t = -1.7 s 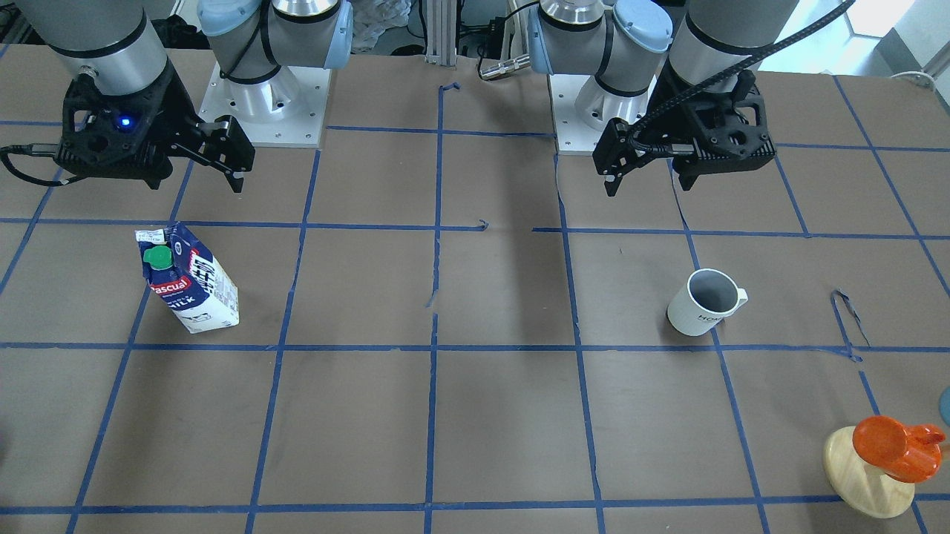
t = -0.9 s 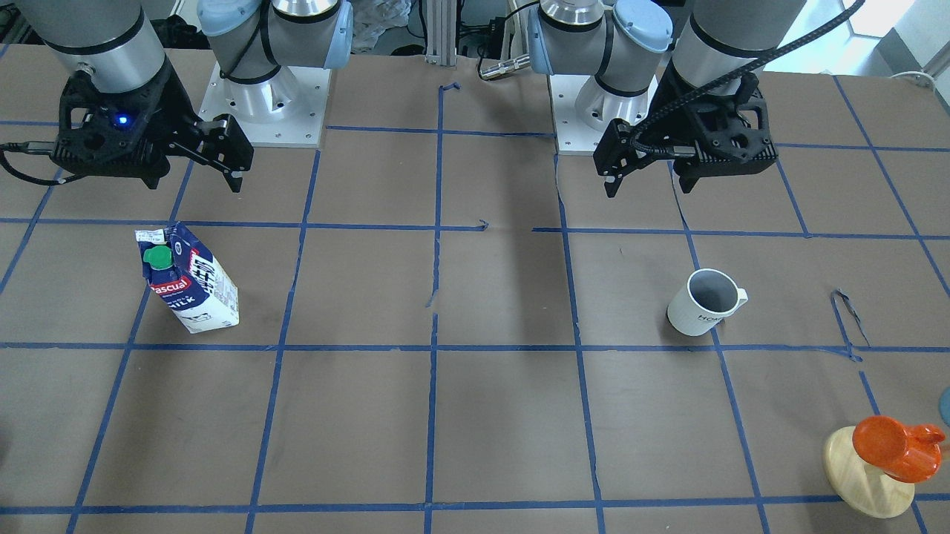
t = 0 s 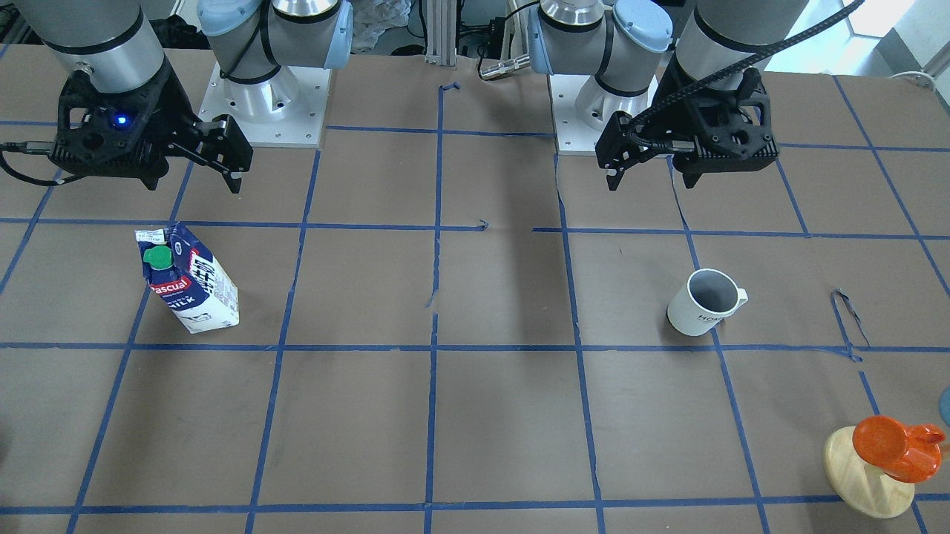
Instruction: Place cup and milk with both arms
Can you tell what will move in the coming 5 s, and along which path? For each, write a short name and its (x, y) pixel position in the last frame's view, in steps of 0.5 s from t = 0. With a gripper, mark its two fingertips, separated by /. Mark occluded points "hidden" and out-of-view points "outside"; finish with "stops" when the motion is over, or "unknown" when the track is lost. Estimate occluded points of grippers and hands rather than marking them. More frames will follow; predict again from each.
white mug: (705, 301) (705, 301) (705, 301) (705, 301) (705, 301) (705, 301) (705, 301) (697, 302) (674, 305) (594, 308) (482, 313)
robot's left gripper: (679, 185)/(612, 189) (679, 184)/(612, 189) (677, 186)/(611, 191) (670, 216)/(610, 224) (681, 279)/(628, 285) (692, 293)/(644, 296) (675, 301)/(660, 301) (677, 300)/(675, 300) (639, 305)/(637, 305) (534, 305)/(531, 305) (447, 314)/(445, 315)
robot's right gripper: (213, 201)/(128, 199) (214, 202)/(129, 200) (213, 202)/(127, 199) (212, 202)/(127, 199) (212, 202)/(127, 199) (211, 202)/(126, 199) (211, 203)/(126, 200) (212, 203)/(127, 200) (212, 203)/(127, 200) (212, 205)/(128, 203) (192, 225)/(105, 233)

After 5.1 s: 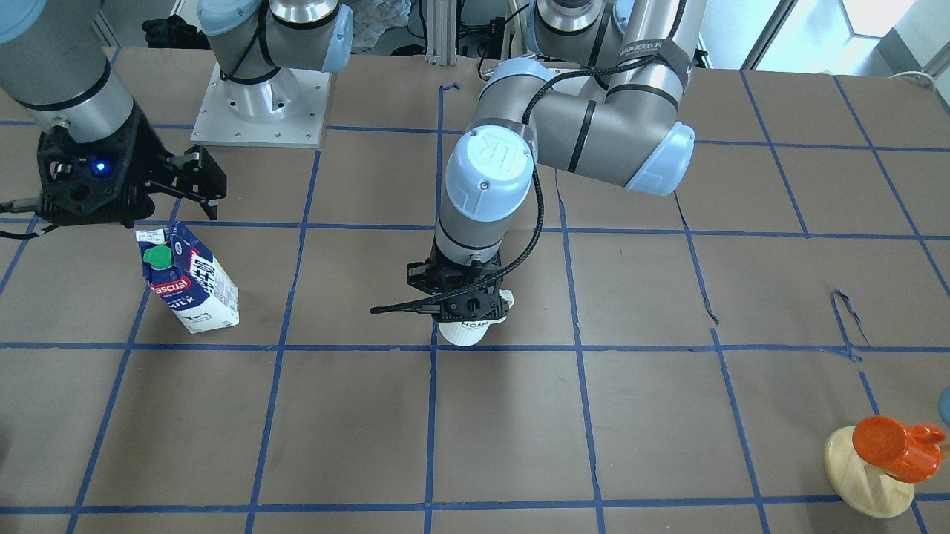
white mug: (471, 313) (457, 319) (443, 325) (430, 331) stops
blue and white milk carton: (188, 280) (188, 280) (188, 280) (188, 280) (188, 281) (188, 281) (188, 282) (240, 295) (296, 308) (330, 318) (351, 326)
robot's left gripper: (442, 317)/(439, 317) (410, 339)/(408, 339) (414, 338)/(396, 339) (472, 312)/(409, 313) (571, 257)/(503, 259) (606, 194)/(539, 196) (642, 208)/(573, 203) (664, 211)/(592, 207) stops
robot's right gripper: (187, 230)/(100, 239) (170, 269)/(86, 284) (166, 285)/(87, 298) (169, 284)/(92, 296) (164, 283)/(95, 295) (157, 285)/(109, 293) (151, 285)/(120, 290) (177, 287)/(147, 290) (263, 304)/(234, 304) (330, 317)/(301, 316) (354, 327)/(326, 326)

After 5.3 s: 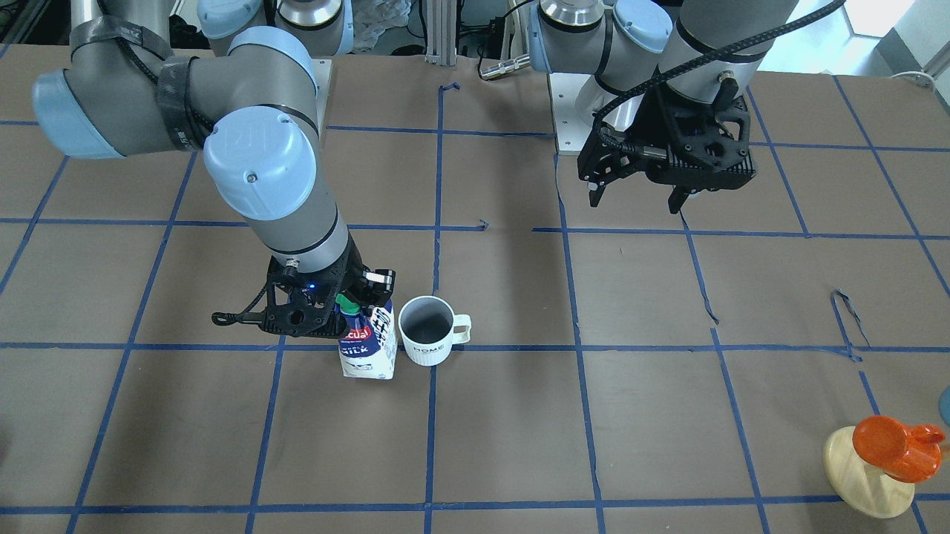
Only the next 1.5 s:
robot's right gripper: (357, 330)/(330, 329) (360, 331)/(329, 330) (367, 321)/(295, 318) (295, 270)/(214, 270)

